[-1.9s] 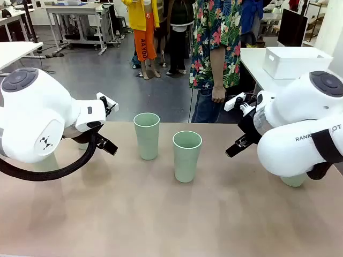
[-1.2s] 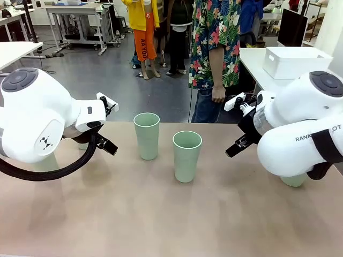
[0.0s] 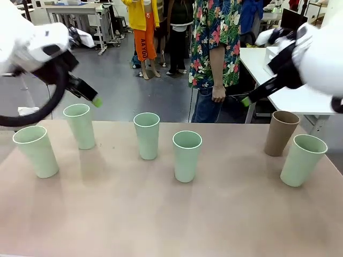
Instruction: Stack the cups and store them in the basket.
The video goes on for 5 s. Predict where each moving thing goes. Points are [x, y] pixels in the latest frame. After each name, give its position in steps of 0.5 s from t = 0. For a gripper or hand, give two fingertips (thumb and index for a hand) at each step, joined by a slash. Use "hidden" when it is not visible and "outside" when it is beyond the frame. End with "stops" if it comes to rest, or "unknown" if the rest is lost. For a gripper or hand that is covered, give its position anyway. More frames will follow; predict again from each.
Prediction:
hand on the right: [213, 101]/[217, 102] [214, 100]/[218, 102] [213, 100]/[217, 102] [213, 100]/[217, 102] [213, 100]/[217, 102] [214, 100]/[217, 102] [214, 100]/[218, 102] [208, 98]/[212, 100] [200, 98]/[200, 99] [197, 99]/[194, 101] [207, 101]/[208, 103]
robot's left gripper: [100, 106]/[83, 96] [53, 98]/[47, 89] outside/[1, 95] outside outside stops
robot's right gripper: [264, 95]/[245, 104] [313, 91]/[307, 103] [338, 99]/[338, 112] outside outside outside stops

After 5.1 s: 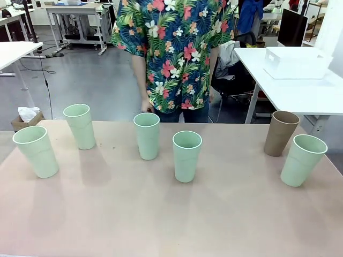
hand on the left: [153, 112]/[148, 115] [145, 112]/[141, 114] [144, 112]/[140, 114] [145, 112]/[141, 114] [145, 112]/[141, 114] stops
hand on the right: [208, 102]/[211, 103] [205, 111]/[207, 112] [204, 110]/[207, 111] [204, 111]/[207, 112] stops
robot's left gripper: outside outside outside outside outside outside outside outside outside outside outside/[4, 135]
robot's right gripper: outside outside outside outside outside outside outside outside [342, 139]/outside [340, 141]/outside [337, 142]/outside

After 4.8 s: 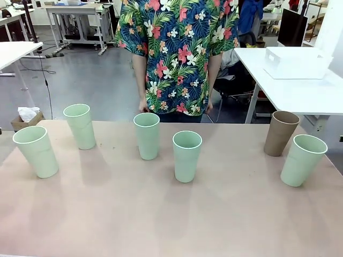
robot's left gripper: outside/[0, 132] outside/[11, 137] [1, 152]/[14, 136] [4, 152]/[17, 137] [6, 154]/[19, 138] [10, 154]/[23, 138] [18, 159]/[30, 143] [21, 160]/[33, 144] [28, 160]/[40, 144] [33, 160]/[46, 144] [36, 163]/[49, 147]
robot's right gripper: [340, 141]/outside [328, 144]/[338, 159] [319, 147]/[331, 161] [313, 150]/[325, 165] [308, 153]/[320, 168] [307, 153]/[319, 168] [304, 154]/[315, 169] [300, 155]/[311, 170] [297, 155]/[308, 171] [294, 156]/[305, 171] [288, 157]/[300, 172]

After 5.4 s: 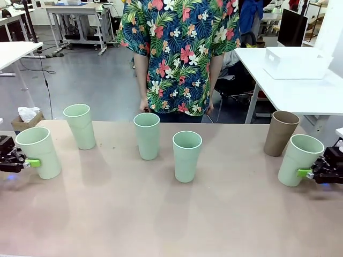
light green cup: [40, 153] [41, 153] [40, 153] [40, 154] [39, 154] [39, 154] [37, 135] [52, 122] [57, 119] [58, 121] [59, 123]
light green cup: [299, 160] [299, 160] [299, 160] [299, 160] [299, 160] [299, 160] [306, 144] [291, 131] [282, 126] stops
robot's left gripper: [40, 164]/[53, 149] [43, 166]/[56, 150] [42, 165]/[55, 149] [47, 161]/[55, 152] [42, 164]/[54, 150] [42, 164]/[54, 150] [40, 149]/[51, 135] [59, 129]/[67, 116] [65, 130]/[73, 115] [64, 130]/[73, 115] [66, 133]/[75, 118]
robot's right gripper: [285, 157]/[296, 172] [285, 156]/[296, 171] [285, 155]/[296, 170] [283, 158]/[290, 166] [284, 156]/[294, 169] [284, 156]/[294, 169] [291, 139]/[300, 154] [276, 127]/[281, 143] [265, 120]/[268, 135] stops

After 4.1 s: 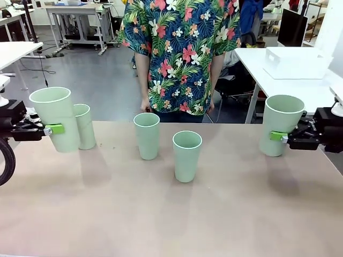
light green cup: [57, 119] [58, 121] [59, 123] stops
hand on the left: [150, 111]/[145, 113] [150, 111]/[145, 113] [150, 111]/[145, 113] [150, 111]/[145, 113] [149, 111]/[145, 113] [149, 111]/[145, 113] [150, 110]/[145, 111] [152, 106]/[147, 108] [158, 110]/[142, 112] [163, 120]/[139, 122] [162, 121]/[137, 125]
hand on the right: [207, 113]/[210, 114] [207, 113]/[210, 114] [207, 113]/[210, 114] [207, 113]/[210, 114] [207, 113]/[210, 114] [207, 113]/[210, 114] [207, 112]/[210, 113] [209, 110]/[213, 112] [191, 114]/[207, 123] [174, 126]/[203, 139] [184, 124]/[203, 141]

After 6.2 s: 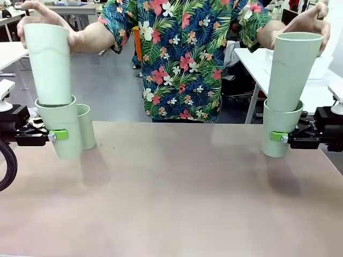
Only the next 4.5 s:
light green cup: [50, 64] [53, 83] [55, 103] [55, 107] stops
light green cup: [291, 72] [288, 89] [285, 105] [284, 109] stops
light green cup: [81, 126] [81, 126] [81, 126] [80, 127] [80, 127] [60, 67] [43, 37] [51, 78] [52, 89] [51, 89]
brown cup: hidden hidden hidden hidden hidden [293, 67] [298, 37] [288, 87] [286, 93] [287, 93]
hand on the left: [72, 44]/[21, 8] [76, 61]/[22, 32] [81, 77]/[22, 57] [87, 97]/[43, 84] [92, 117]/[69, 110] [77, 50]/[36, 44] [67, 17]/[18, 6] [72, 59]/[21, 41] [98, 83]/[62, 76] [138, 102]/[132, 102]
hand on the right: [272, 47]/[324, 15] [268, 62]/[321, 34] [264, 77]/[318, 54] [266, 95]/[306, 83] [270, 115]/[293, 115] [281, 46]/[318, 45] [279, 13]/[326, 13] [269, 67]/[316, 69] [253, 90]/[284, 91] [229, 116]/[234, 116]

